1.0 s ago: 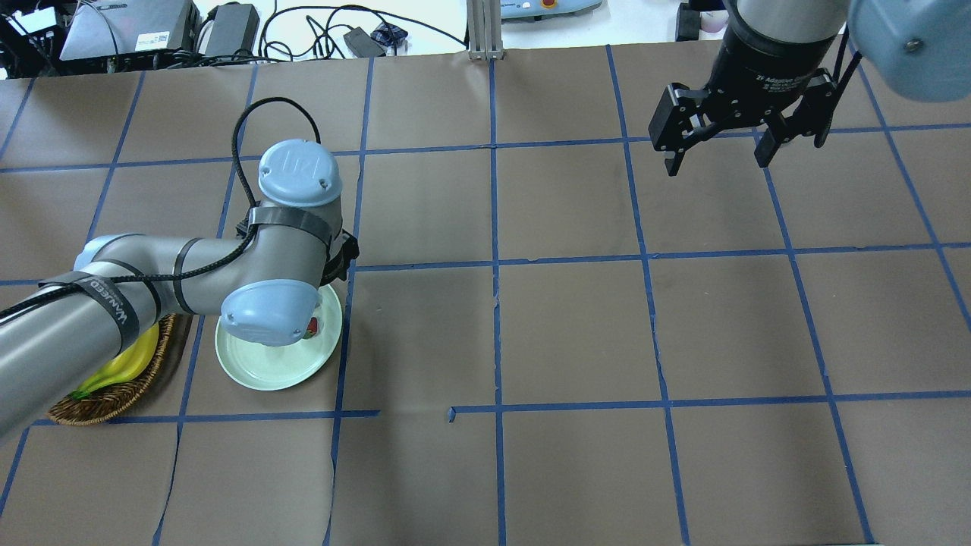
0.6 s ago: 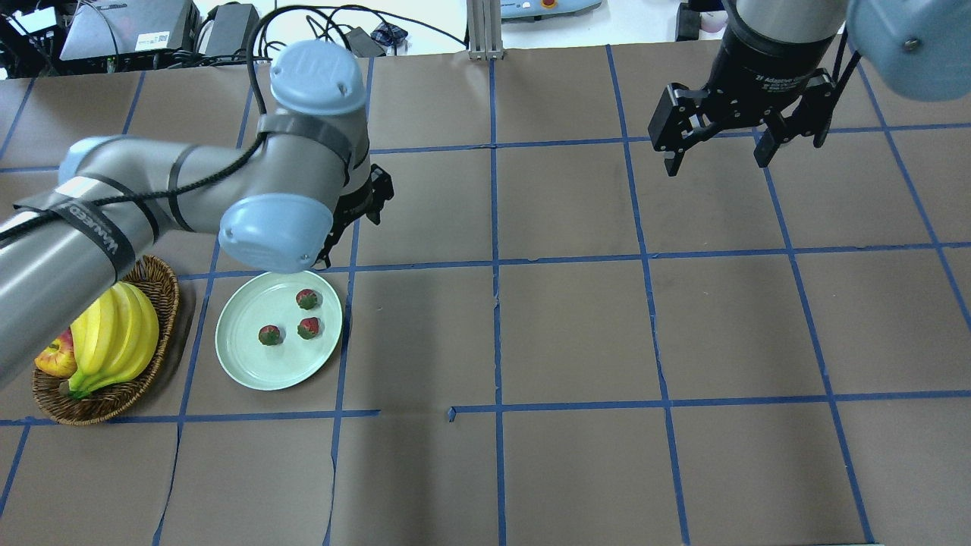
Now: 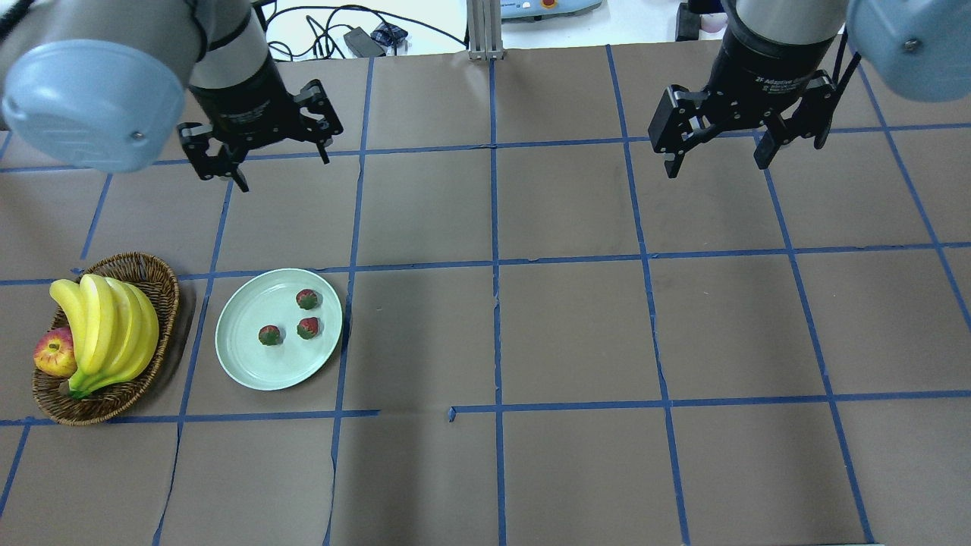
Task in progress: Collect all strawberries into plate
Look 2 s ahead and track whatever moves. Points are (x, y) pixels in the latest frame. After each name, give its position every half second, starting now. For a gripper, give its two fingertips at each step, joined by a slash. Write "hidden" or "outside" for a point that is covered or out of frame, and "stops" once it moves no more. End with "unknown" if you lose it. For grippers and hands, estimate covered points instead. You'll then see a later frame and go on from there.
robot's left gripper: (250, 185)/(322, 159) (181, 191)/(262, 190) (255, 181)/(330, 184) (240, 177)/(314, 184) (219, 174)/(296, 177)

